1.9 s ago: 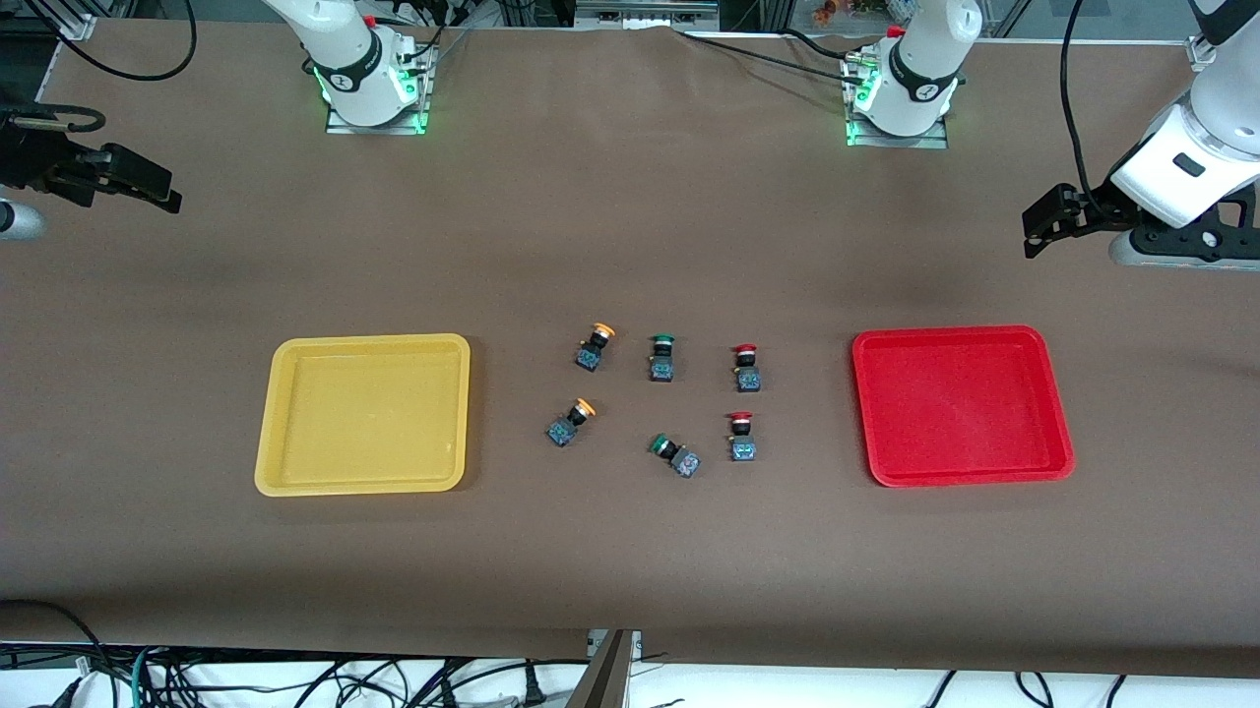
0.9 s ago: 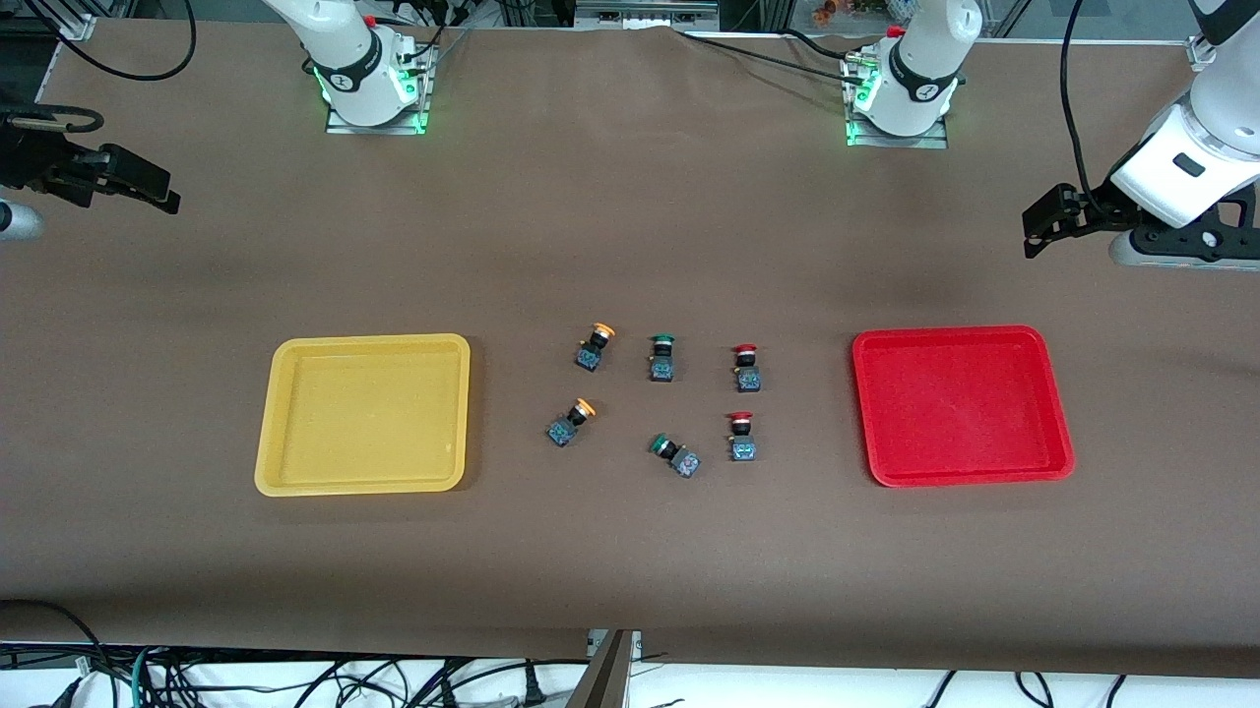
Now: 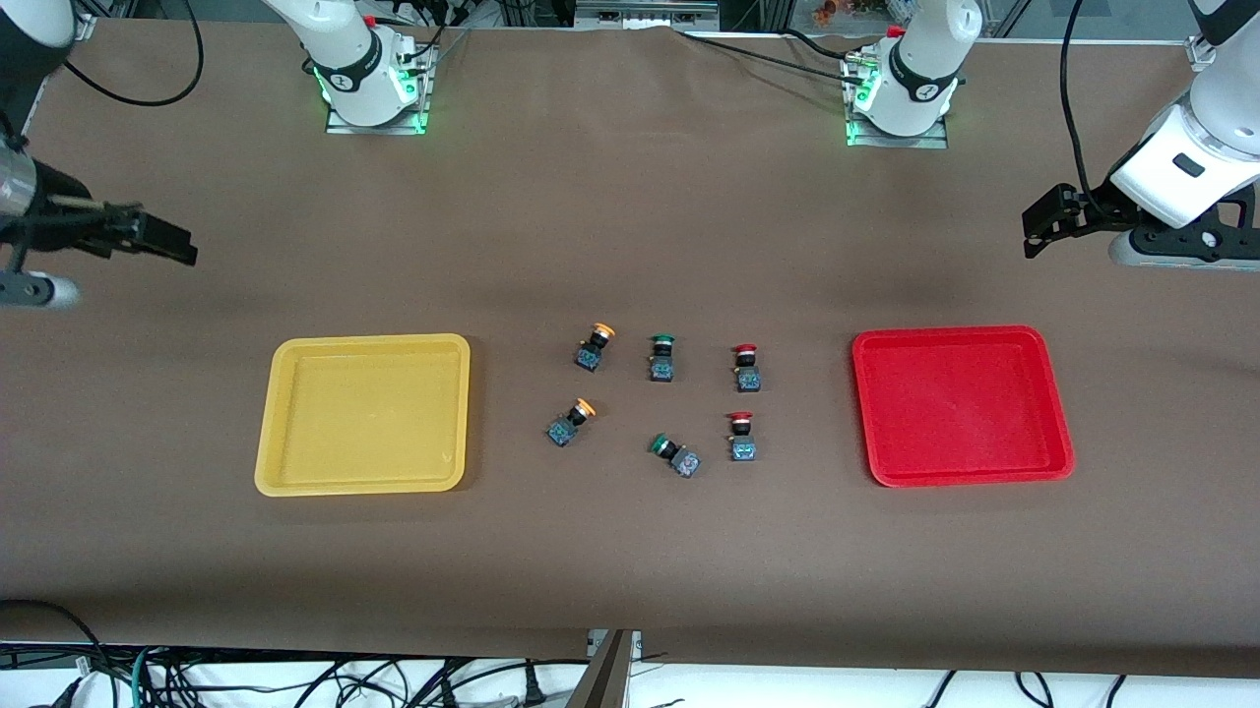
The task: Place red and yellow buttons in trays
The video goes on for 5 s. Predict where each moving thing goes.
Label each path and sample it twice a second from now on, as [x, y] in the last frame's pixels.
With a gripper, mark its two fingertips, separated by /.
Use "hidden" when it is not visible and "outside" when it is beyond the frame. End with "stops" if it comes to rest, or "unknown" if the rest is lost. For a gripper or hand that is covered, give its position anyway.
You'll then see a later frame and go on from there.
yellow push button: [595, 346] [595, 346] [595, 346] [595, 346] [595, 346] [595, 346] [596, 352] [481, 361] [353, 379] [317, 395] [326, 401]
robot's right gripper: [114, 252]/[191, 259] [198, 331]/[267, 339] [400, 373]/[455, 395] [535, 357]/[581, 384] [567, 336]/[612, 360] [570, 342]/[612, 364] [580, 354]/[601, 365] [474, 363]/[499, 372] [316, 389]/[342, 396] [301, 400]/[323, 406] [281, 407]/[324, 416]

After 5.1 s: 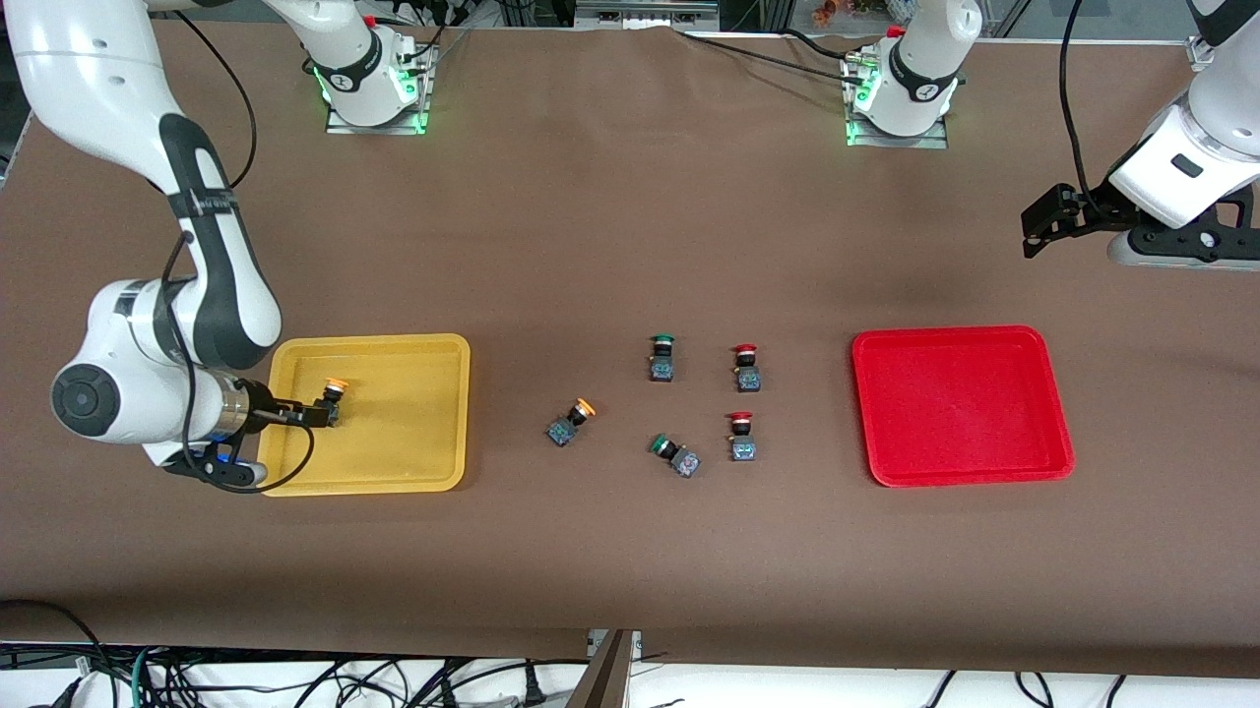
yellow push button: [571, 421] [571, 421] [571, 421] [571, 421] [571, 421] [572, 422] [570, 421] [526, 406] [449, 403] [398, 401] [396, 407]
robot's left gripper: [1028, 252]/[1108, 256] [1028, 252]/[1108, 256] [1028, 252]/[1108, 256] [1028, 252]/[1108, 256] [1028, 252]/[1108, 256] [1028, 252]/[1108, 256] [1028, 252]/[1108, 256] [1028, 252]/[1108, 256] [1026, 252]/[1106, 256] [1009, 260]/[1087, 266] [944, 282]/[1013, 293]
robot's right gripper: [275, 406]/[324, 416] [344, 393]/[397, 411] [472, 405]/[515, 434] [536, 412]/[571, 444] [544, 411]/[578, 444] [554, 418]/[580, 441] [560, 425]/[575, 439] [498, 407]/[518, 417] [412, 409]/[435, 413] [385, 407]/[408, 409] [349, 410]/[394, 412]

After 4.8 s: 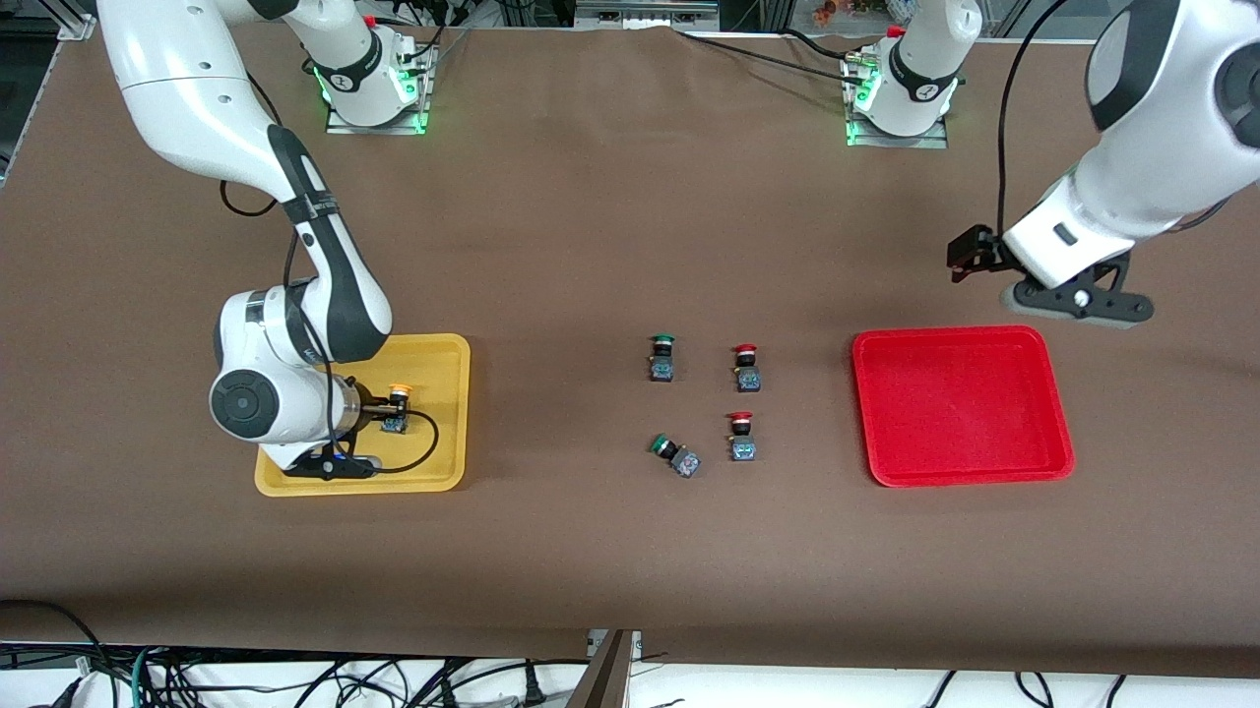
robot's left gripper: [958, 276]/[1031, 286] [940, 268]/[1005, 277] [970, 271]/[1037, 275] [1038, 365]/[1097, 358] [1021, 386]/[1078, 379] [1068, 390]/[1126, 374] [982, 393]/[1039, 374] [962, 381]/[1021, 365] [970, 377]/[1029, 360] [936, 374]/[997, 361] [772, 371]/[830, 369]
robot's right gripper: [367, 409]/[398, 410] [307, 387]/[367, 388] [224, 324]/[294, 326] [170, 302]/[245, 299] [132, 282]/[209, 280] [62, 237]/[147, 236] [79, 202]/[161, 200] stops

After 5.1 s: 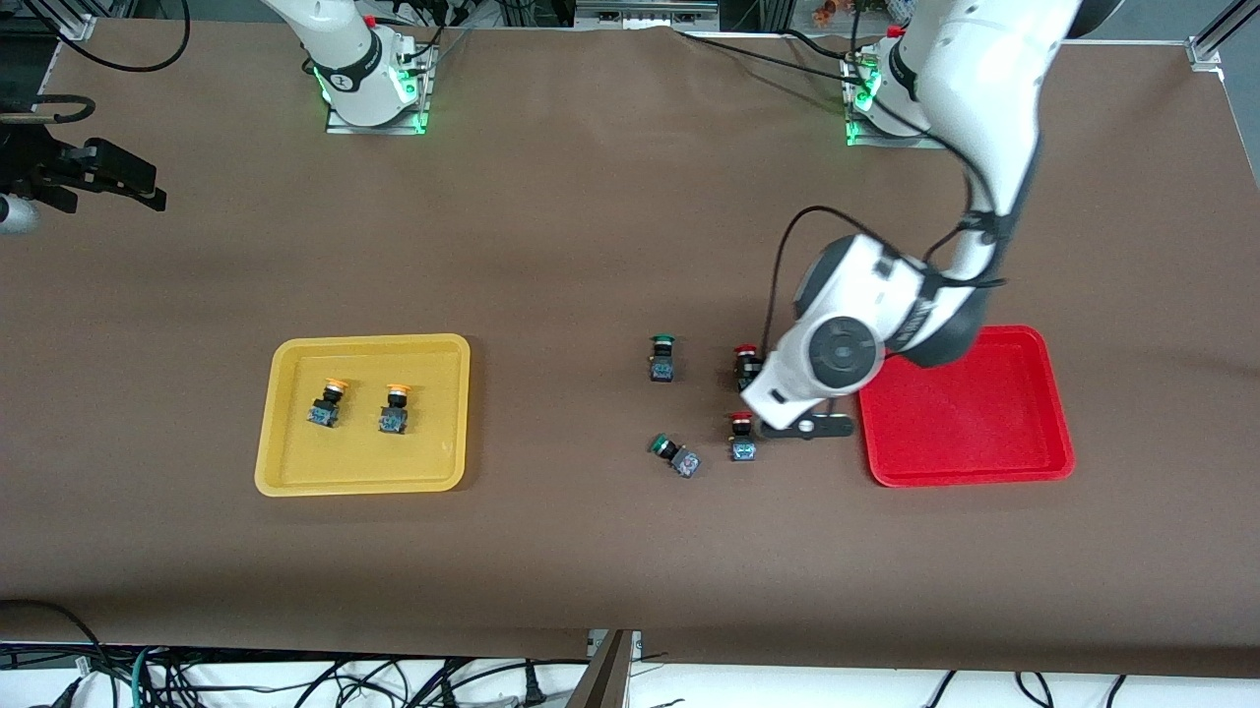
red push button: [746, 368] hidden hidden hidden hidden [931, 389] hidden [937, 387] [937, 387] [937, 387] hidden
robot's left gripper: [756, 371]/[812, 369] [710, 355]/[761, 365] [723, 357]/[769, 370] [742, 367]/[765, 372] [796, 350]/[820, 355] [924, 382]/[950, 383] [879, 383]/[933, 389] [784, 424]/[842, 426] [729, 427]/[783, 430] [734, 434]/[768, 435] [728, 429]/[760, 430]

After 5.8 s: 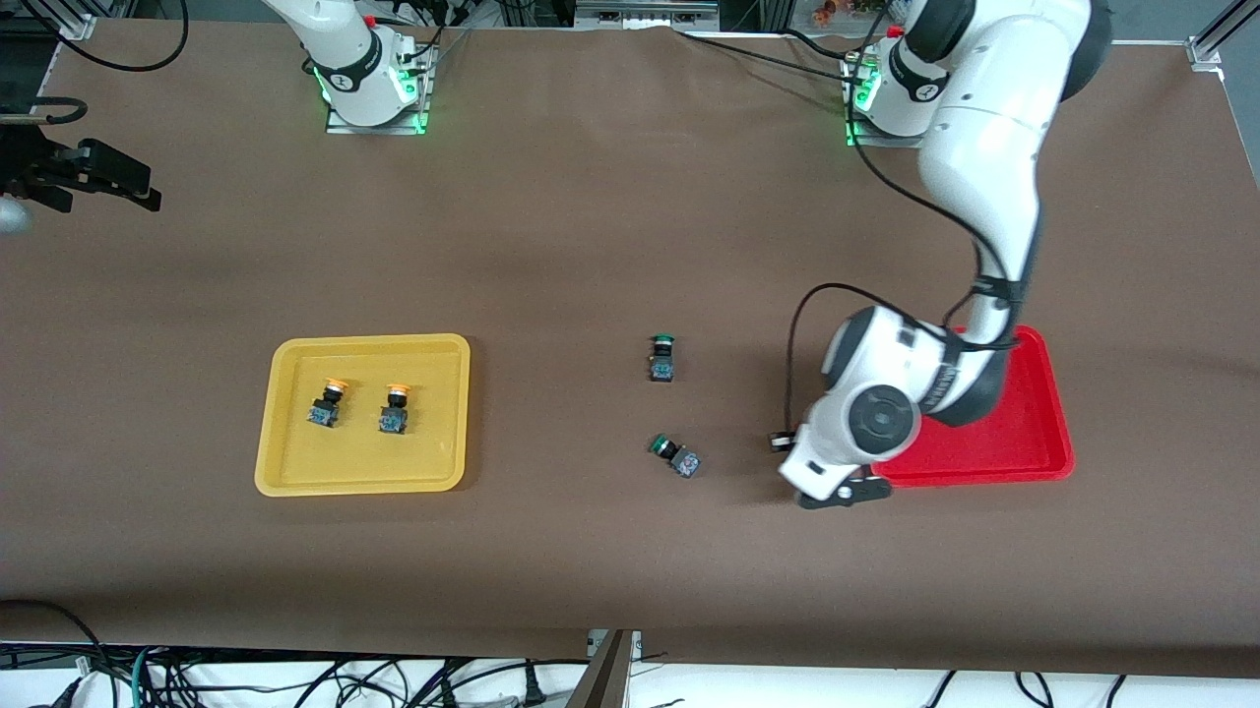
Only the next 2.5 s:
robot's left gripper: [792, 440]/[811, 437] [903, 403]/[923, 404] [915, 395]/[956, 401] [990, 367]/[1055, 373] [1056, 297]/[1138, 305] [1019, 291]/[1095, 298]

